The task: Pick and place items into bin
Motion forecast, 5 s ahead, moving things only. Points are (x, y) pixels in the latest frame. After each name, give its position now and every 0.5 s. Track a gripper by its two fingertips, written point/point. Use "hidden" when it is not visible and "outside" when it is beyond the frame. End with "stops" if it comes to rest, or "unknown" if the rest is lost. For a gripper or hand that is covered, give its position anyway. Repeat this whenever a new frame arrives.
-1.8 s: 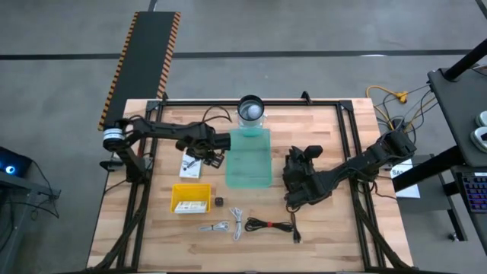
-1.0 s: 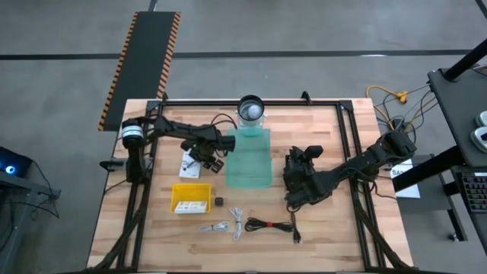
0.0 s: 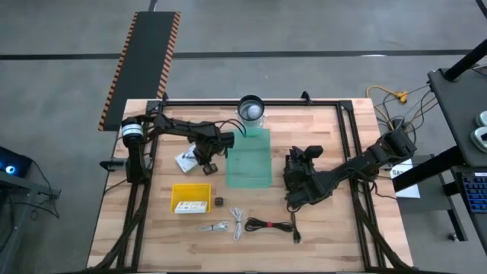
flat white box: (189, 158) (189, 158) (193, 158) (193, 158) (194, 158) (194, 158) (193, 159) (194, 159) (199, 156) (199, 162) (196, 167)
robot's left gripper: (201, 163)/(201, 163) (201, 163)/(201, 163) (204, 158)/(207, 164) (198, 144)/(201, 150) (184, 147)/(188, 152) (188, 147)/(192, 152) (188, 152)/(190, 156) (190, 153)/(190, 153) (199, 146)/(199, 146) (201, 158)/(201, 158) (191, 167)/(191, 167)

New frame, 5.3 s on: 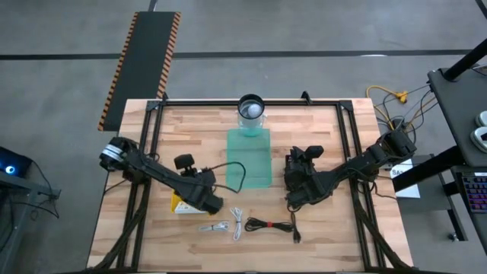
flat white box: hidden (189, 185) (189, 187) (189, 190) hidden hidden hidden (189, 202) (190, 204) (189, 209) (189, 212)
yellow bin: (191, 198) (191, 198) (191, 198) (191, 199) (190, 204) (189, 205) (189, 205) (188, 206) (188, 207) (188, 213) (188, 218)
narrow white box: (190, 207) (190, 207) (190, 207) (190, 209) (188, 214) (187, 216) (187, 216) (186, 215) (186, 216) (186, 223) (186, 227)
robot's left gripper: (192, 173)/(192, 173) (192, 180)/(192, 180) (189, 182)/(189, 182) (188, 178)/(190, 185) (185, 177)/(187, 192) (188, 173)/(191, 188) (192, 176)/(194, 191) (186, 175)/(188, 189) (188, 180)/(189, 195) (189, 188)/(190, 203) (188, 189)/(188, 204)

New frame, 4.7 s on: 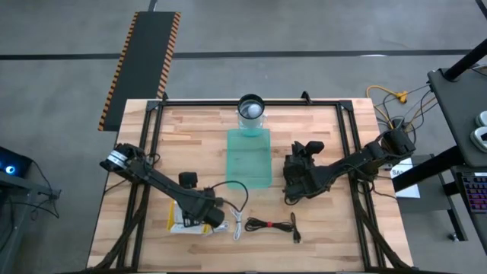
flat white box: (189, 212) (189, 211) (189, 209) (189, 209) hidden hidden hidden hidden (209, 183) (219, 176) (221, 177)
robot's left gripper: (188, 189)/(189, 205) (188, 191)/(188, 202) (189, 196)/(189, 196) (190, 195)/(190, 195) (186, 195)/(186, 195) (185, 196)/(185, 196) (186, 195)/(186, 195) (193, 188)/(193, 188) (209, 172)/(209, 172) (216, 169)/(216, 169) (217, 170)/(217, 170)
robot's right gripper: (293, 143)/(295, 141) (293, 143)/(295, 141) (291, 140)/(294, 138) (287, 153)/(290, 151) (287, 156)/(290, 154) (284, 174)/(286, 172) (255, 229)/(254, 225) (246, 200)/(246, 187) (231, 197)/(233, 181) (229, 188)/(231, 175) (230, 181)/(230, 180)

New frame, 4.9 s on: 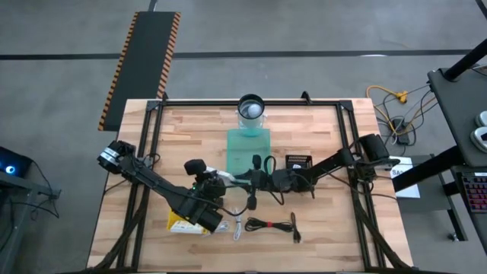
flat white box: (221, 176) (220, 181) (219, 186) (219, 188) (219, 190) (217, 195) (195, 207) (190, 213) (189, 216) stops
robot's left gripper: (217, 170)/(217, 170) (214, 171)/(215, 175) (207, 175)/(208, 185) (210, 183)/(210, 193) (209, 186)/(209, 189) (205, 196)/(205, 197) (180, 209)/(180, 210) (176, 214)/(176, 215) (176, 206)/(176, 213) (209, 199)/(208, 208) (222, 192)/(221, 201)
robot's right gripper: (230, 181)/(230, 179) (230, 181)/(230, 181) (230, 189)/(230, 188) (230, 191)/(230, 191) (230, 192)/(230, 192) (234, 191)/(233, 186) (237, 191)/(236, 184) (237, 191)/(236, 185) (237, 190)/(236, 185) (238, 180)/(238, 175) (247, 180)/(246, 175)

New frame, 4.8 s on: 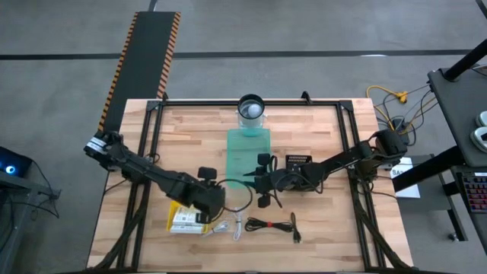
small black charger: hidden hidden hidden hidden hidden (229, 181) (229, 174) (235, 166) (243, 166) (247, 167) (252, 166)
robot's left gripper: (218, 192)/(217, 201) (221, 190)/(220, 202) (221, 192)/(220, 208) (221, 193)/(220, 208) (222, 199)/(221, 205) (230, 190)/(229, 197) (227, 166)/(227, 174) (236, 161)/(237, 169) (242, 160)/(243, 167) (249, 164)/(250, 171) (249, 164)/(250, 171)
robot's right gripper: (243, 181)/(243, 176) (251, 178)/(251, 173) (252, 178)/(252, 174) (253, 172)/(253, 168) (254, 172)/(254, 169) (253, 166)/(253, 163) (252, 174)/(252, 172) (246, 173)/(246, 166) (245, 172)/(245, 164) stops

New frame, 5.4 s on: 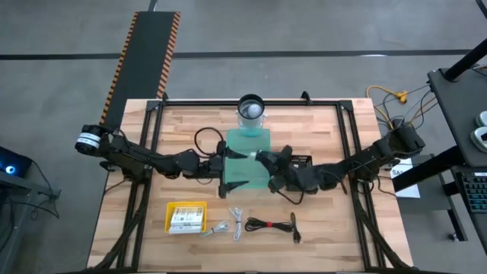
white cable with black tie: (237, 223) (237, 223) (237, 223) (237, 223) (237, 223) (237, 223) (237, 223) (237, 218) (242, 193) (246, 168) (252, 160)
robot's left gripper: (247, 157)/(248, 180) (245, 159)/(246, 179) (245, 160)/(246, 179) (244, 167)/(243, 186) (241, 199)/(232, 216) (245, 207)/(237, 222) (243, 209)/(238, 220) (240, 211)/(237, 217) (236, 212)/(236, 212) (241, 165)/(241, 165) (245, 155)/(246, 157)
robot's right gripper: (258, 156)/(259, 152) (295, 172)/(295, 165) (302, 181)/(301, 174) (299, 185)/(298, 173) stops

